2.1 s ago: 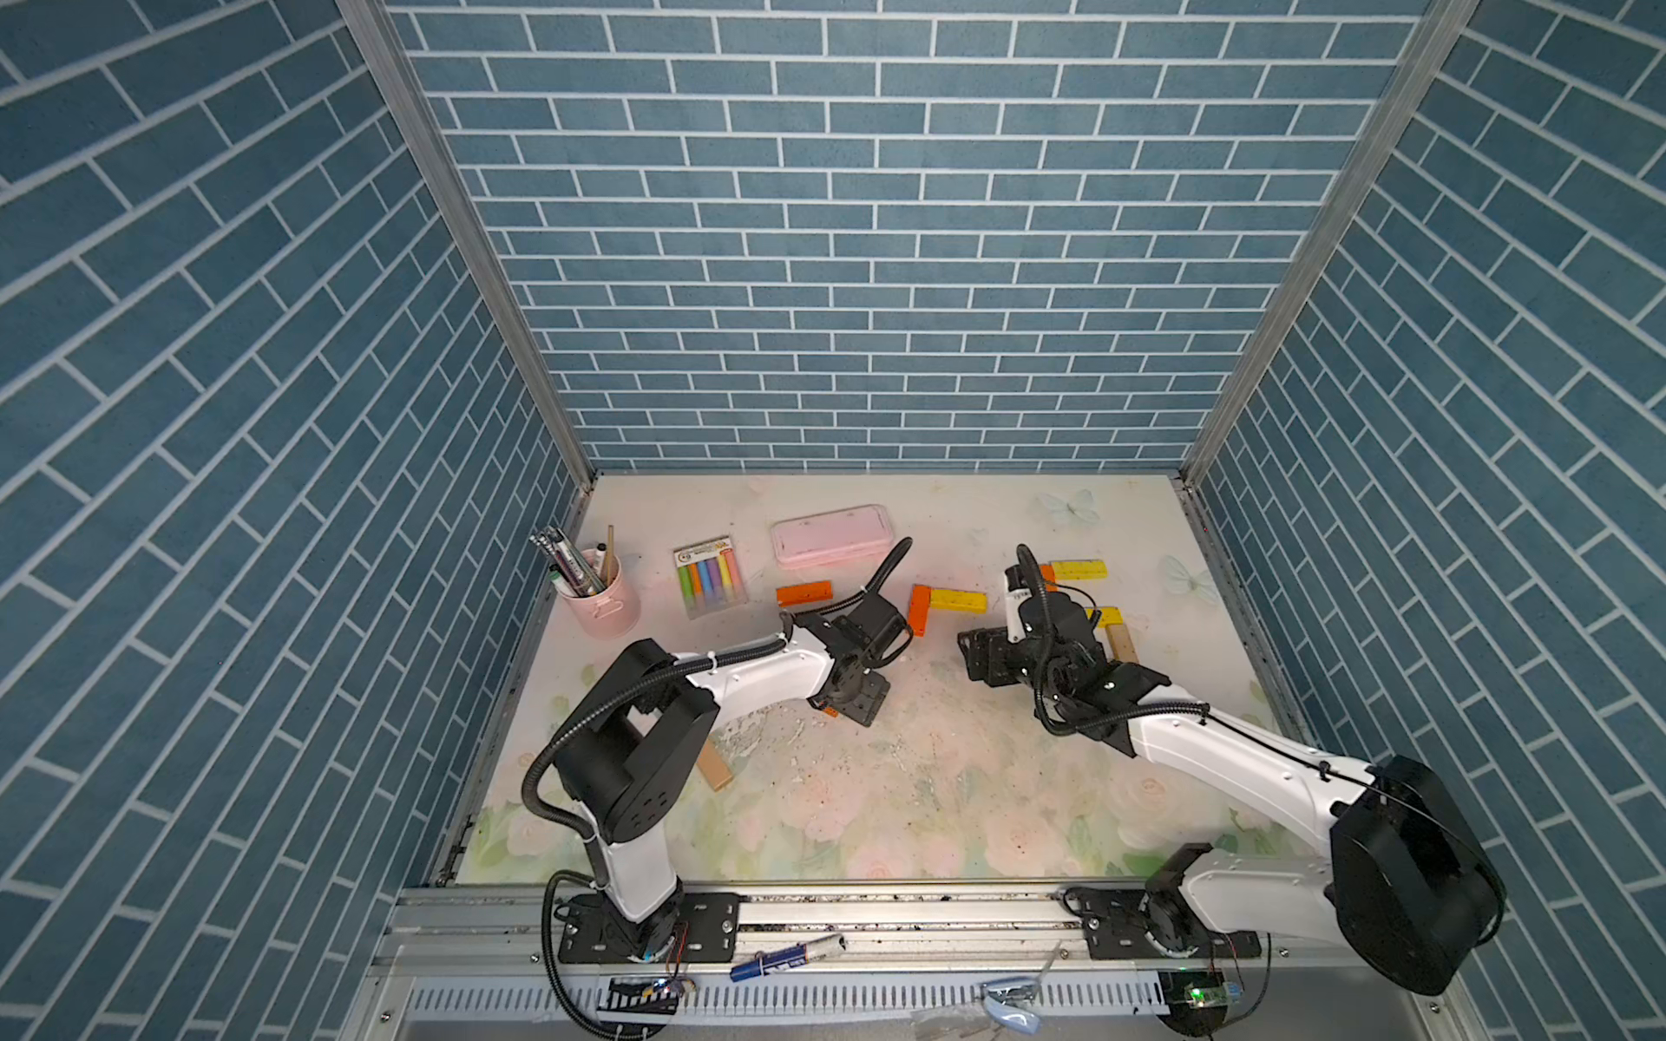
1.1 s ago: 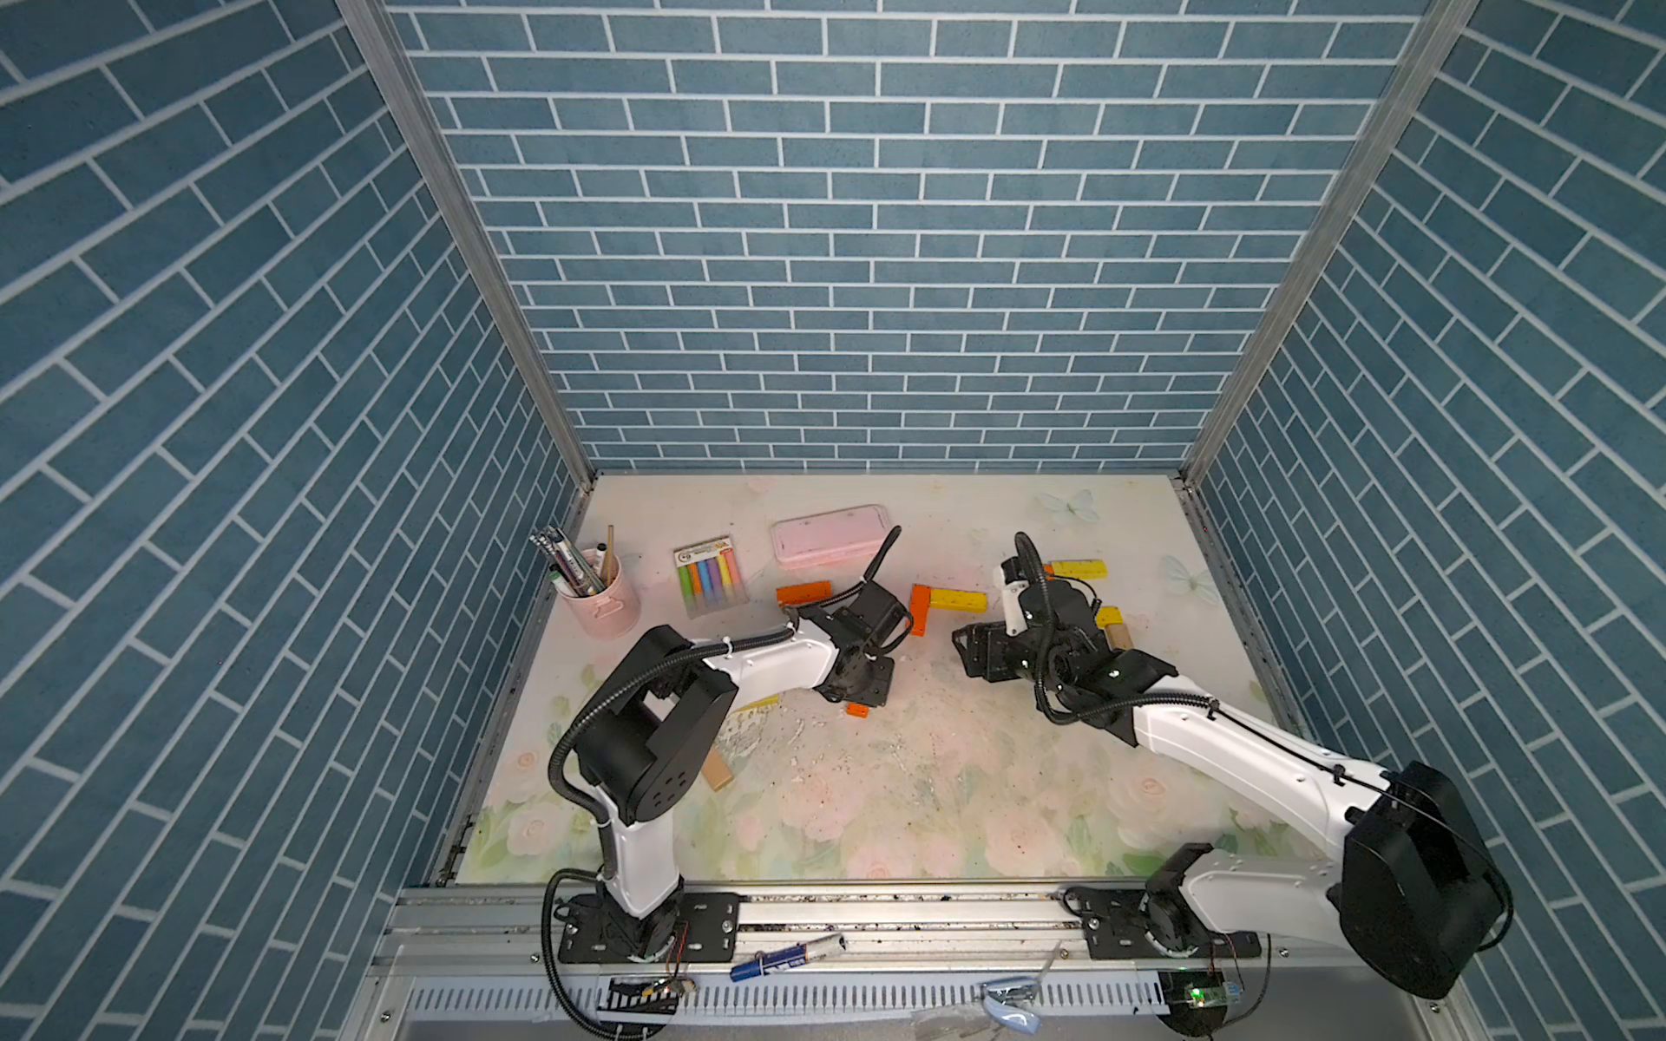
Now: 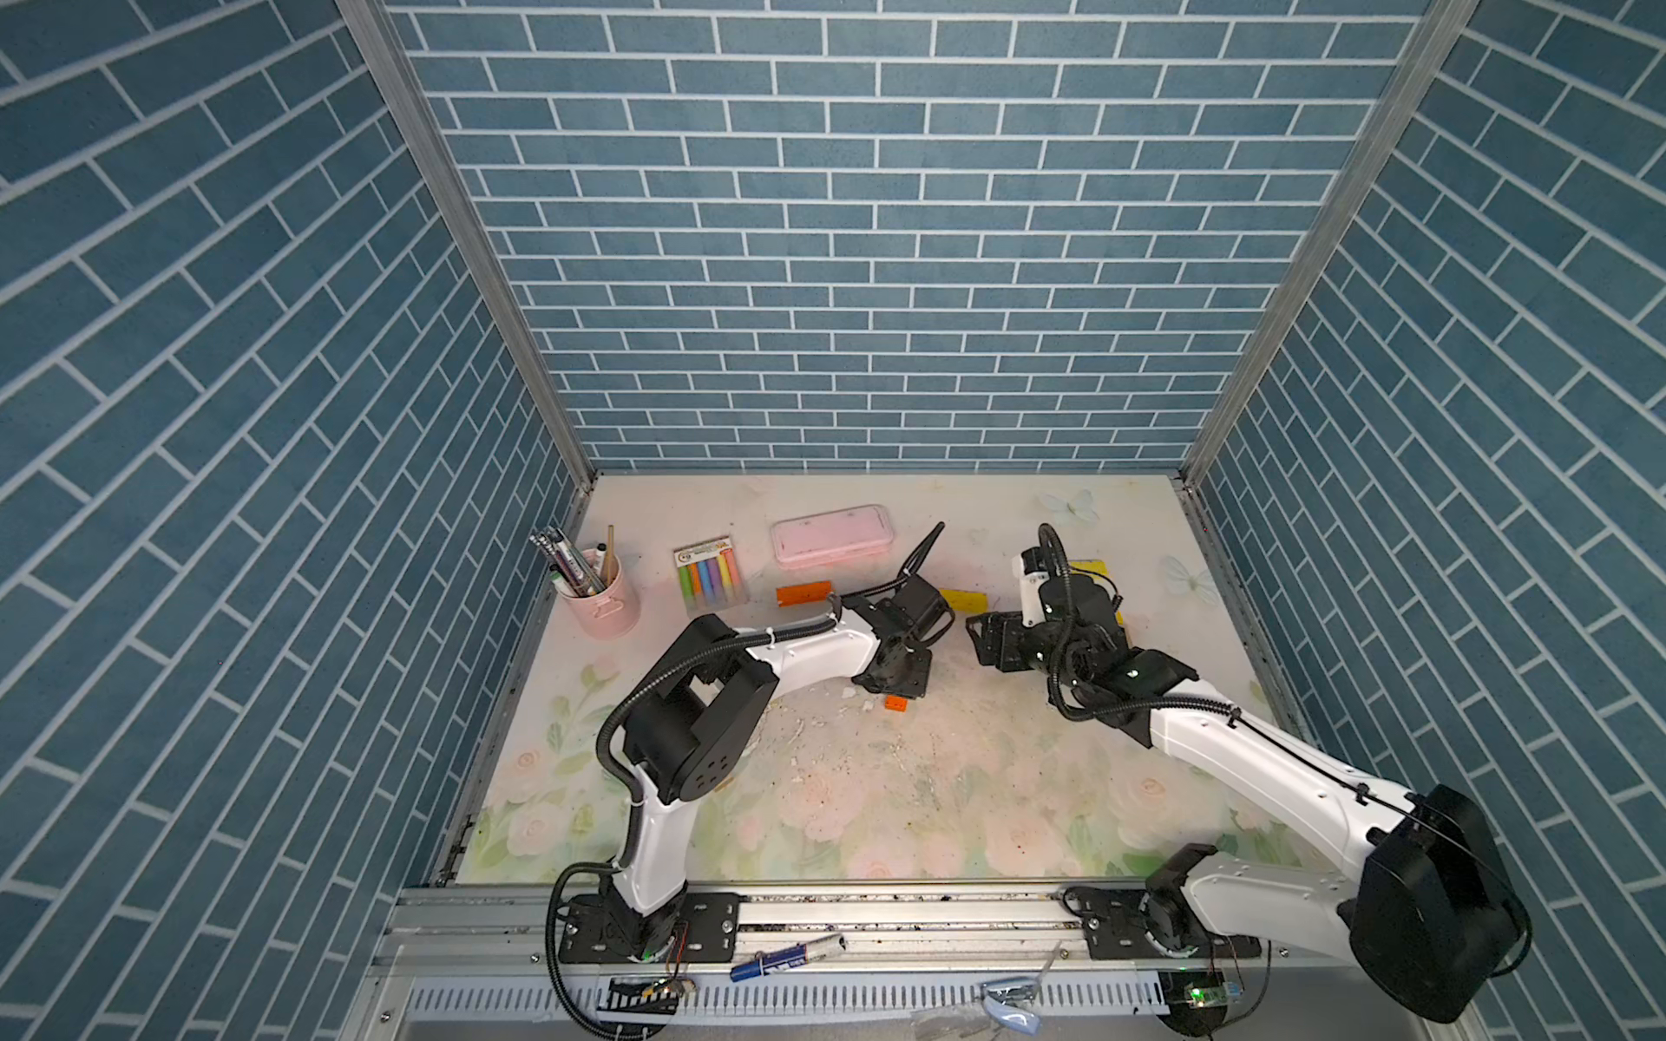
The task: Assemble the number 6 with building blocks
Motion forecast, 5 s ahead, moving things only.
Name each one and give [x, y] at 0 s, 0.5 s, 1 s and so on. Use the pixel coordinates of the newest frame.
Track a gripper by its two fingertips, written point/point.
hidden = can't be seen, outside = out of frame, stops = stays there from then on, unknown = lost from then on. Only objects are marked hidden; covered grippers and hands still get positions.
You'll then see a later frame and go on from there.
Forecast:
left gripper: [885, 684]/[916, 690] [888, 674]/[919, 679] [888, 670]/[920, 676] [892, 661]/[913, 650] [882, 659]/[884, 625] [843, 687]/[841, 651] [832, 692]/[829, 655] [820, 696]/[818, 660] stops
right gripper: [968, 625]/[981, 661] [979, 622]/[989, 661] [981, 622]/[992, 661] [984, 620]/[993, 659] [967, 619]/[972, 657] [916, 625]/[916, 658] [904, 638]/[923, 661] [891, 652]/[930, 663] stops

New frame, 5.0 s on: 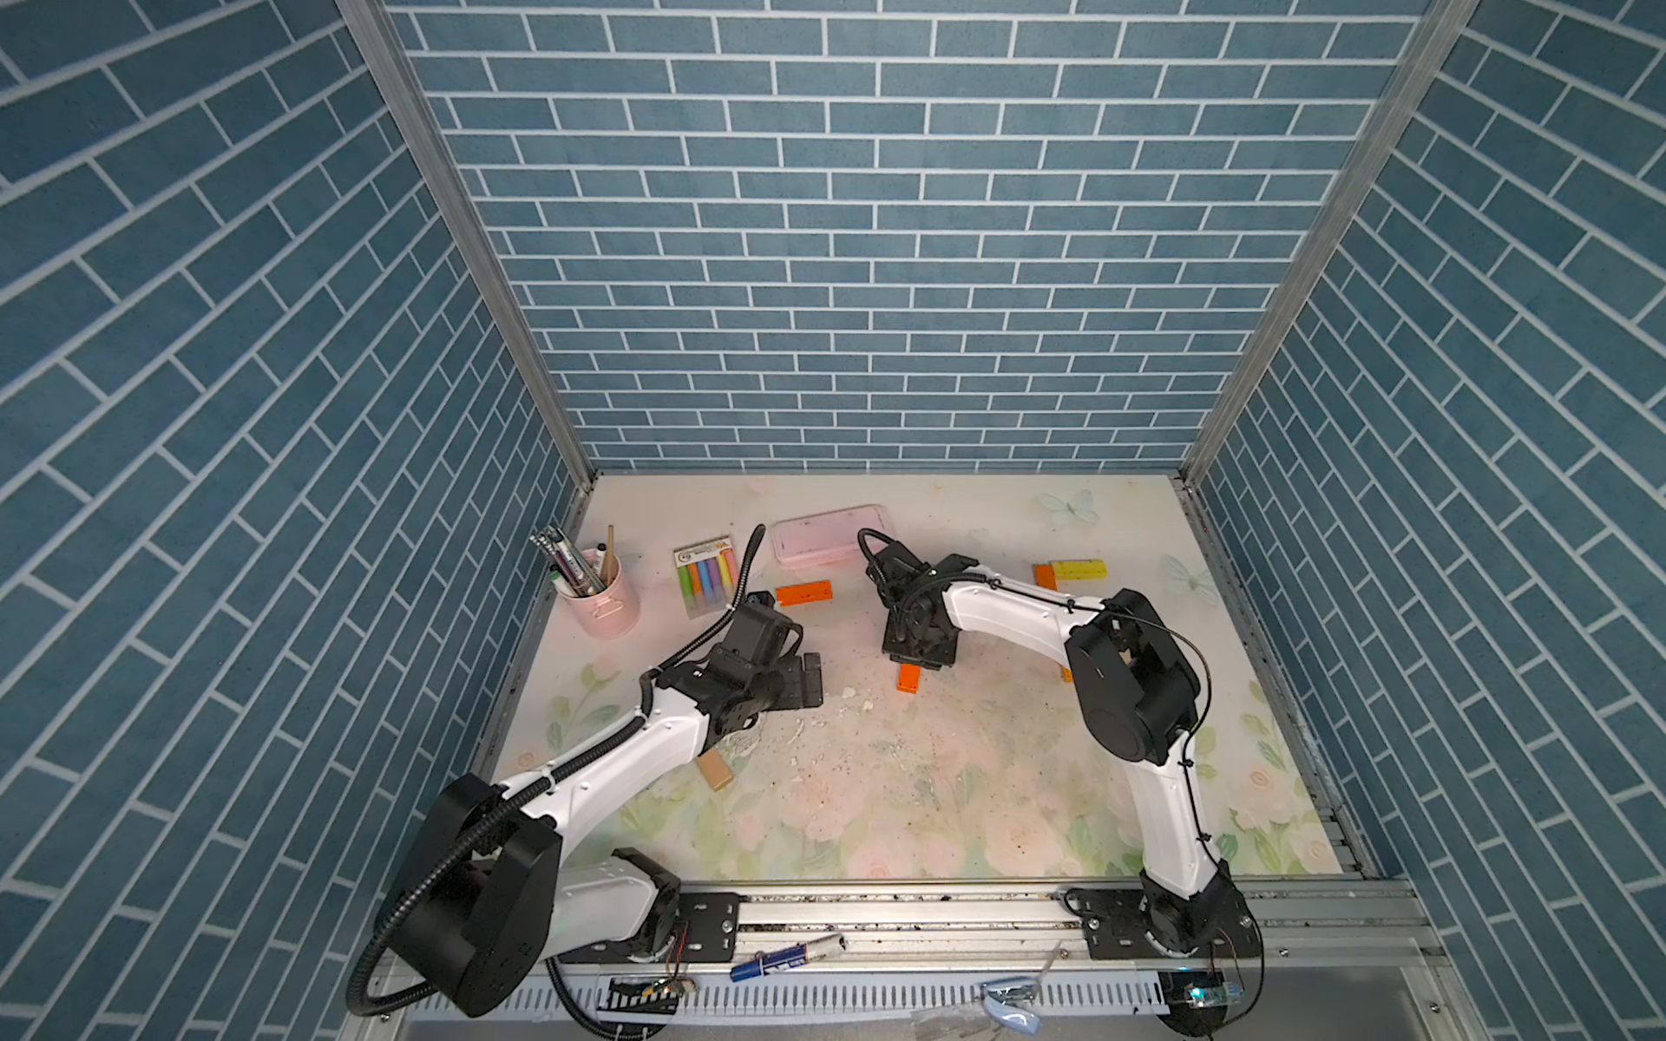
orange block: [804, 593] [804, 593] [804, 593] [804, 593] [804, 593] [804, 593] [804, 593] [804, 593] [804, 593] [804, 599] [807, 627]
left gripper: [817, 700]/[815, 664] [817, 701]/[815, 665] [817, 703]/[815, 666] [817, 702]/[815, 666] [818, 694]/[816, 658] [822, 666]/[821, 631] [823, 637]/[823, 604] [812, 609]/[814, 578] [810, 601]/[804, 580] [810, 606]/[802, 586] [817, 630]/[794, 619]
right gripper: [895, 658]/[927, 664] [895, 655]/[927, 660] [895, 653]/[926, 658] [892, 650]/[925, 655] [896, 644]/[930, 652] [921, 625]/[944, 647] [942, 609]/[956, 642] [942, 607]/[958, 641] [947, 604]/[961, 640] stops

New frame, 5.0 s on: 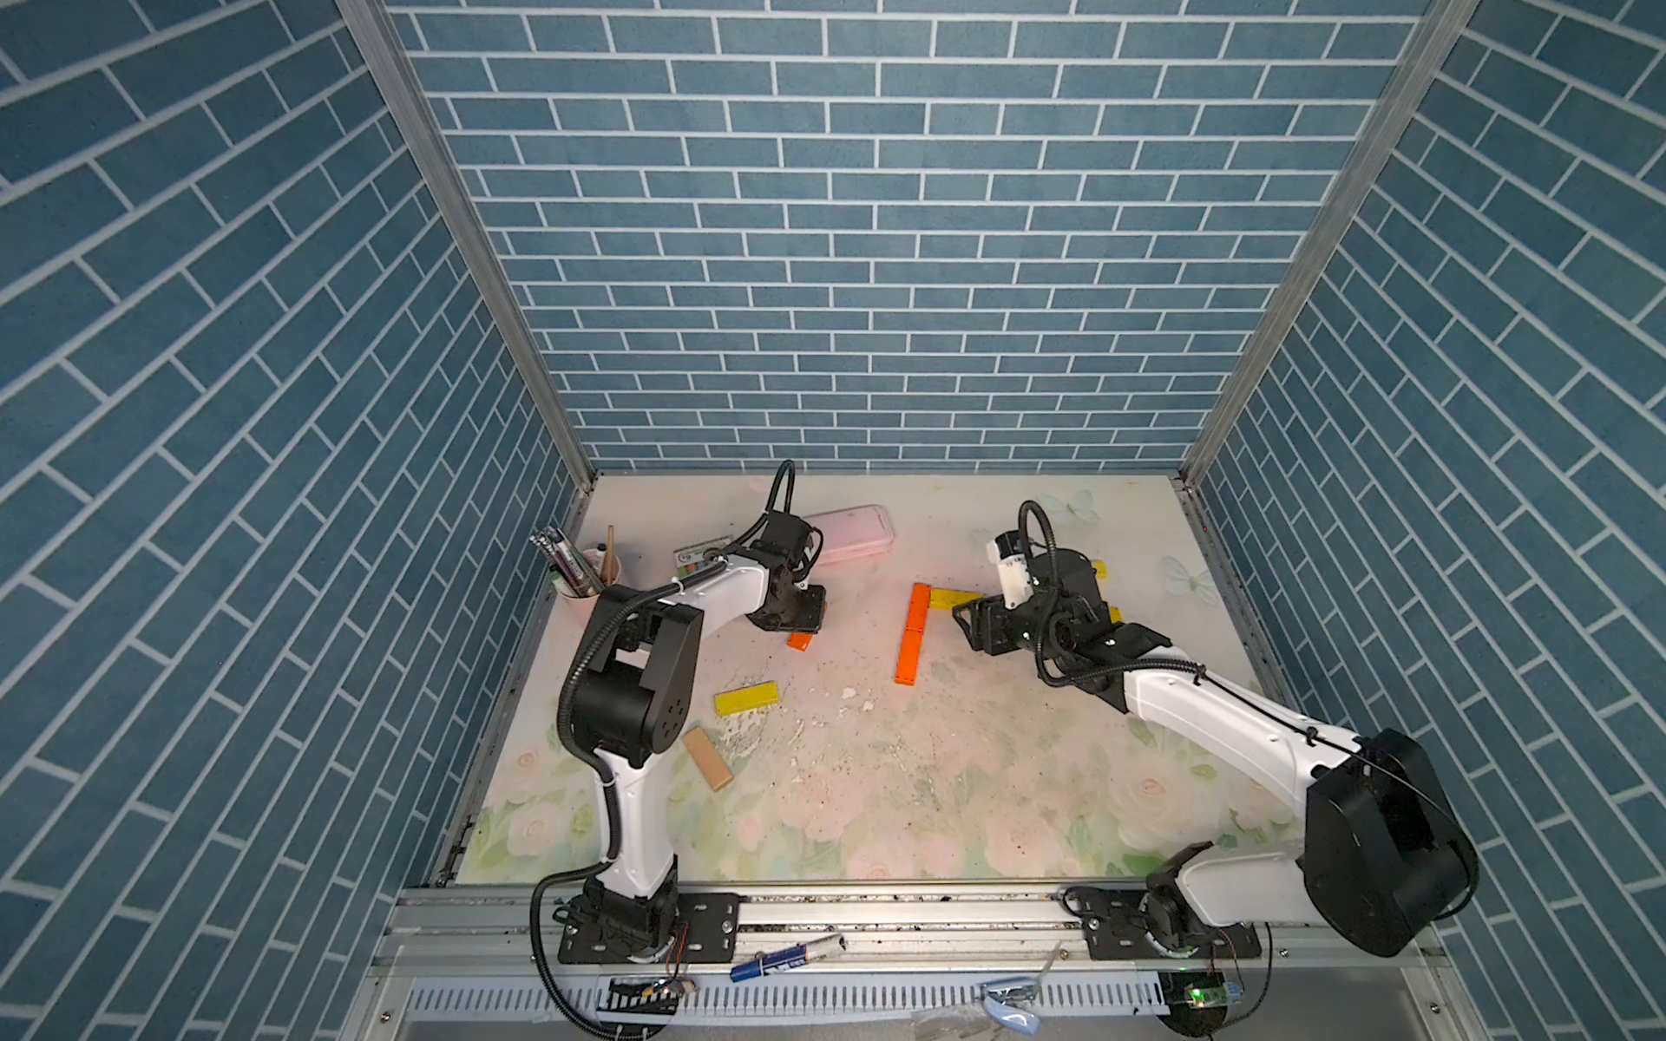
orange block: [807, 627] [811, 627] [826, 621] [935, 653] [969, 709] stops
left gripper: [817, 630]/[794, 619] [823, 632]/[798, 623] [839, 627]/[813, 617] [941, 662]/[924, 645] [978, 717]/[961, 699] [968, 709]/[950, 683] [886, 636]/[899, 597] [848, 648]/[861, 607] stops
right gripper: [955, 612]/[971, 648] [957, 615]/[975, 652] [976, 607]/[990, 645] [1067, 583]/[1065, 632] [1101, 590]/[1091, 642] [1105, 549]/[1098, 603] [1067, 542]/[1065, 589] [977, 596]/[977, 630] [950, 588]/[950, 621] stops

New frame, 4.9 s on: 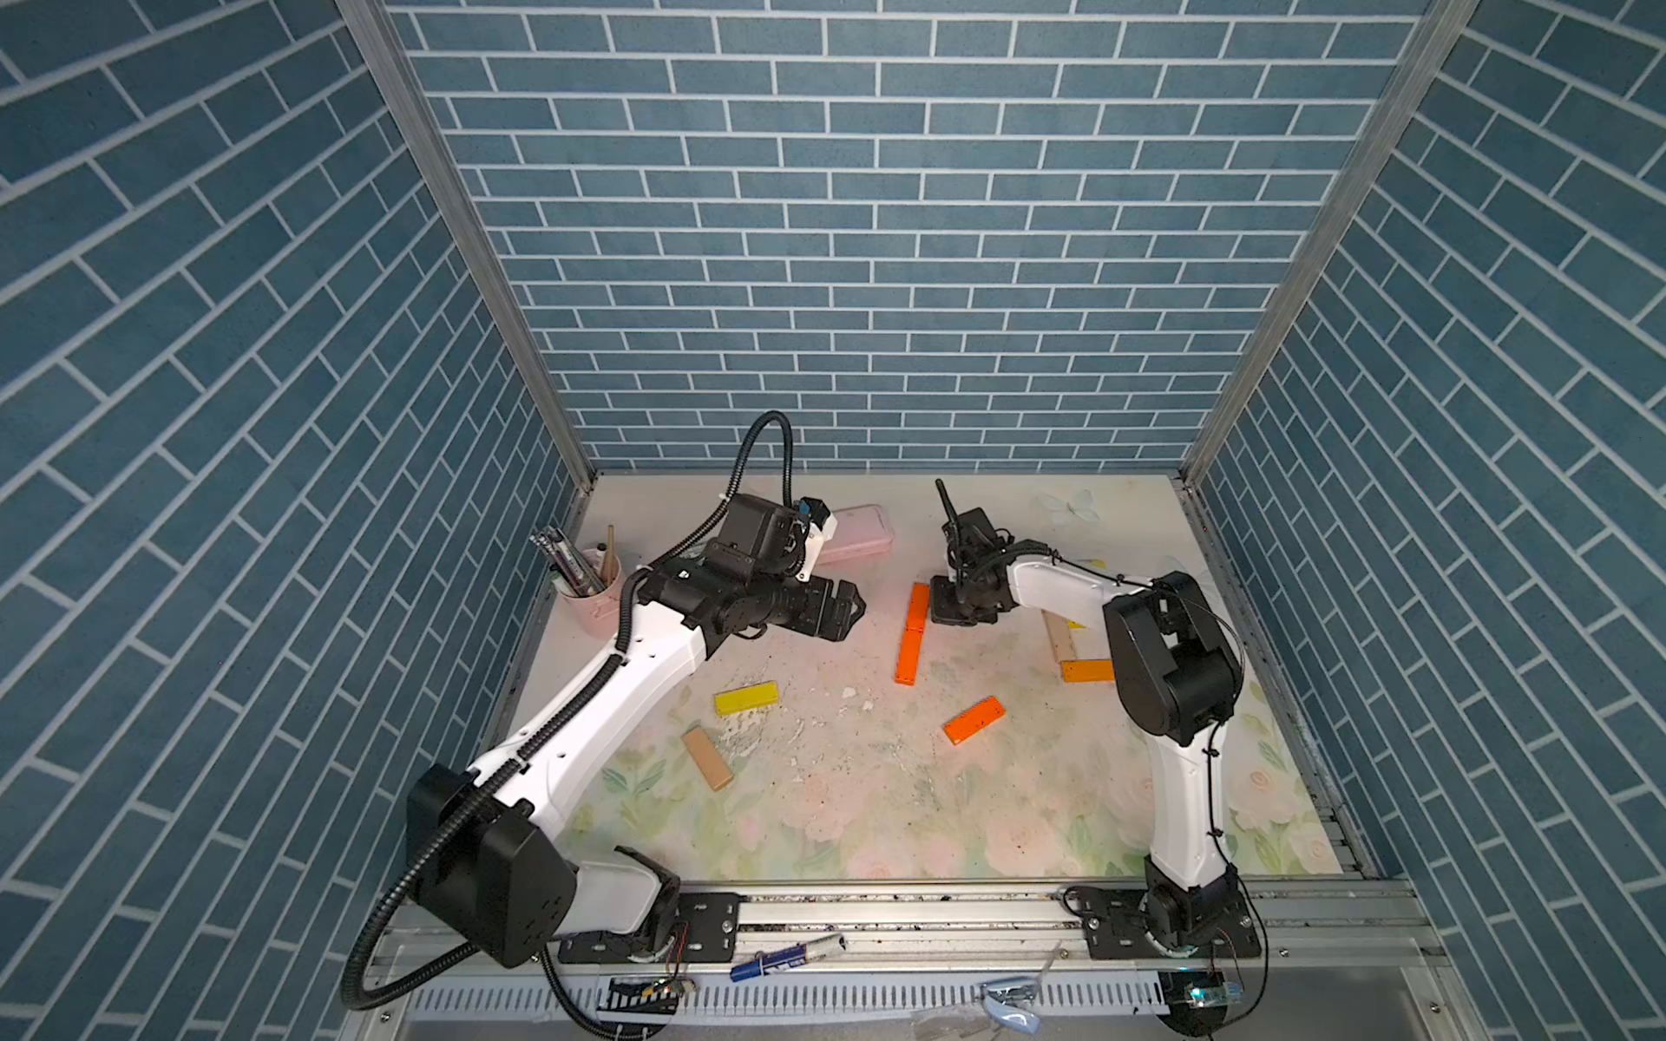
orange block: [974, 718] [974, 718] [974, 718] [974, 718] [974, 718] [974, 718] [974, 718] hidden hidden hidden [976, 653]
right gripper: [950, 586]/[947, 617] [947, 582]/[944, 614] [943, 579]/[941, 612] [940, 575]/[937, 609] [945, 623]/[953, 656] [951, 670]/[969, 704] [955, 708]/[981, 741] [955, 710]/[978, 740] [960, 705]/[974, 728] [971, 677]/[974, 700] [971, 640]/[968, 661]

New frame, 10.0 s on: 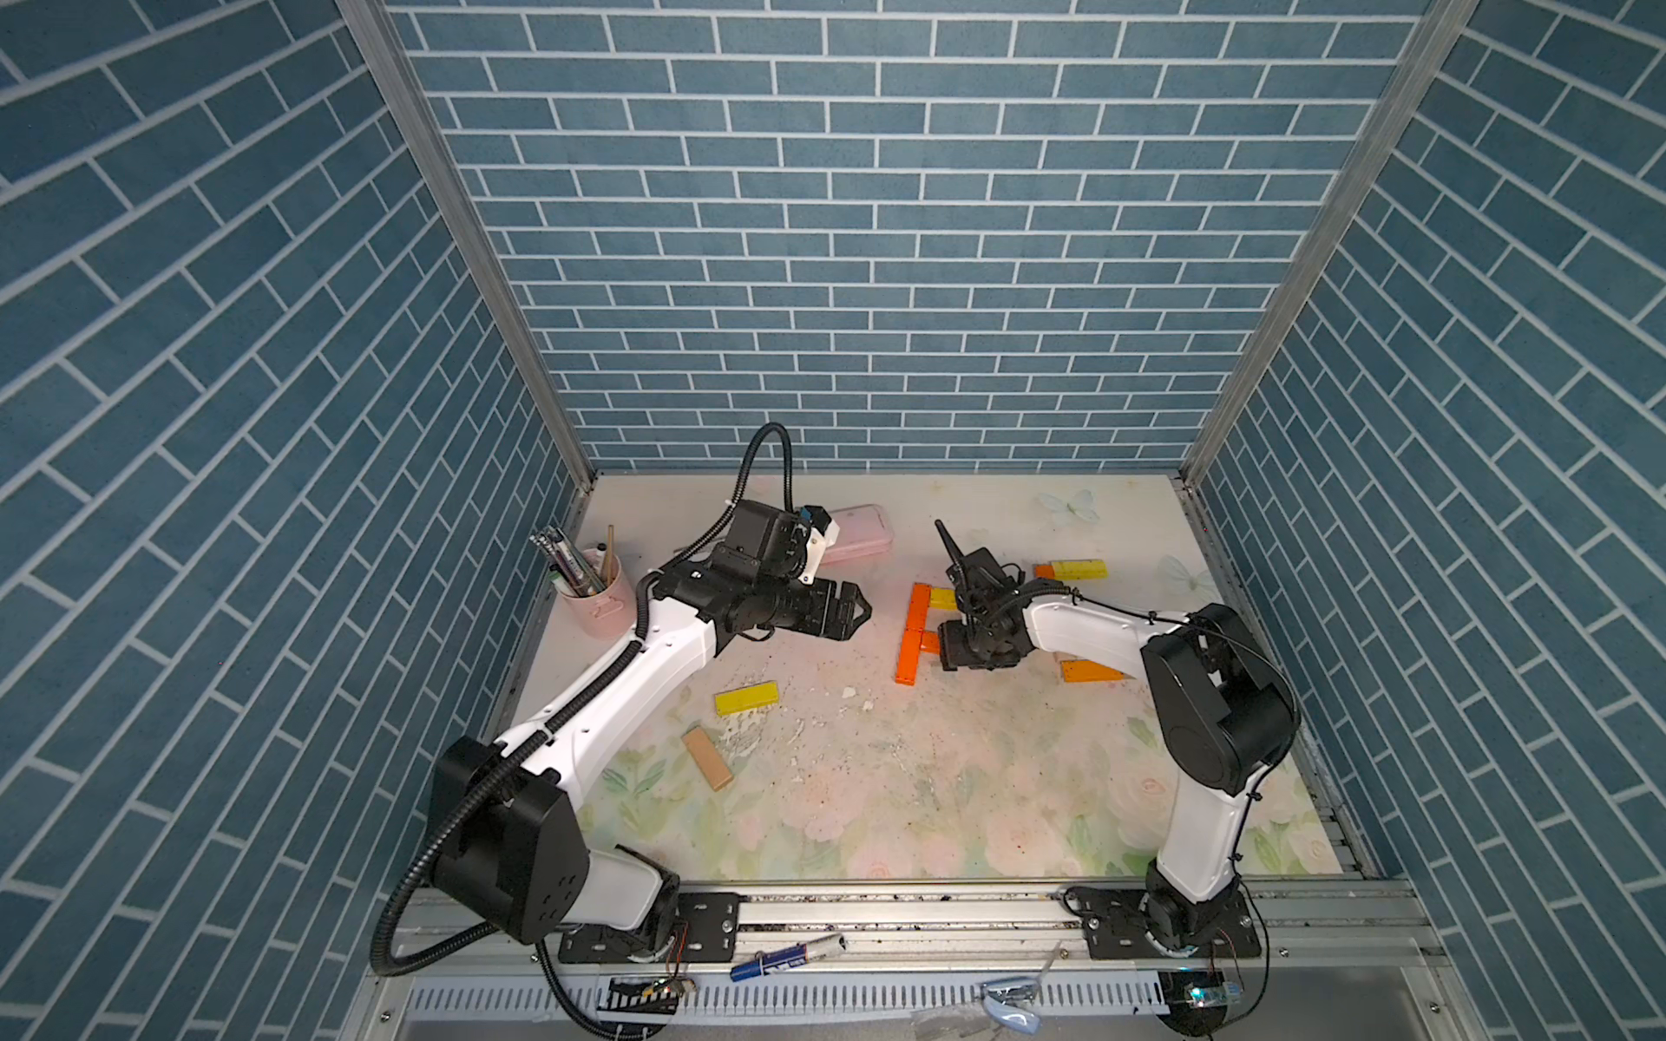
yellow block: [745, 697] [745, 697] [745, 697] [745, 697] [745, 697] [745, 699] [765, 684] [837, 694] [927, 729] [956, 737] [958, 737]
left gripper: [854, 635]/[869, 606] [823, 645]/[825, 604] [792, 697]/[799, 660] [776, 710]/[774, 675] [763, 712]/[749, 680] [756, 709]/[737, 688] [777, 689]/[754, 676] [851, 697]/[824, 686] [943, 733]/[914, 721] [975, 741]/[941, 728] [981, 744]/[940, 726]
right gripper: [953, 632]/[953, 664] [953, 612]/[966, 648] [955, 635]/[972, 672] [956, 640]/[975, 678] [957, 640]/[978, 679] [962, 640]/[981, 679] [967, 635]/[985, 676] [1012, 620]/[1020, 665] [1090, 620]/[1086, 668] [1128, 640]/[1123, 691] [1140, 643]/[1138, 697]

